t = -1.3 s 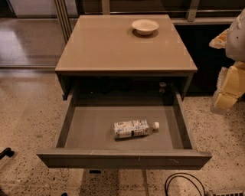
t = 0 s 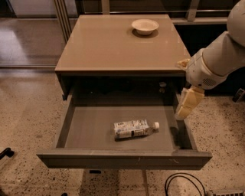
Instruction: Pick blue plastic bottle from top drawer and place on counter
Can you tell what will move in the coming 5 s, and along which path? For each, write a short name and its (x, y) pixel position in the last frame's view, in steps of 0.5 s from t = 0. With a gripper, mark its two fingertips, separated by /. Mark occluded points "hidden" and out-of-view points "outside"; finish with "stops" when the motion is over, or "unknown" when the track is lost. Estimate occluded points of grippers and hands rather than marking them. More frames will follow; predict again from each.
clear plastic bottle with blue-white label: (136, 129) (136, 129) (136, 129) (136, 129) (136, 129) (137, 127) (140, 120) (146, 104) (148, 86) (146, 74) (144, 61)
robot gripper with yellow fingers: (179, 118)/(178, 64) (163, 127)/(158, 81) (155, 136)/(148, 95) (146, 143)/(142, 103) (137, 146)/(136, 111) (137, 137)/(138, 115) (140, 128)/(141, 110) (147, 114)/(147, 95) (147, 96)/(149, 77) (143, 82)/(147, 65) (140, 69)/(145, 53)

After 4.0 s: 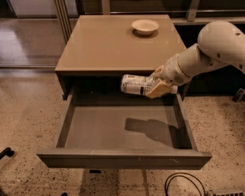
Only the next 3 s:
clear plastic bottle with blue-white label: (148, 86) (146, 74) (144, 61) (142, 54) (140, 56) stops
robot gripper with yellow fingers: (147, 96)/(149, 77) (143, 82)/(147, 65) (140, 69)/(145, 53) (137, 60)/(143, 46) (134, 62)/(142, 49) (132, 63)/(143, 47) (130, 64)/(145, 46)

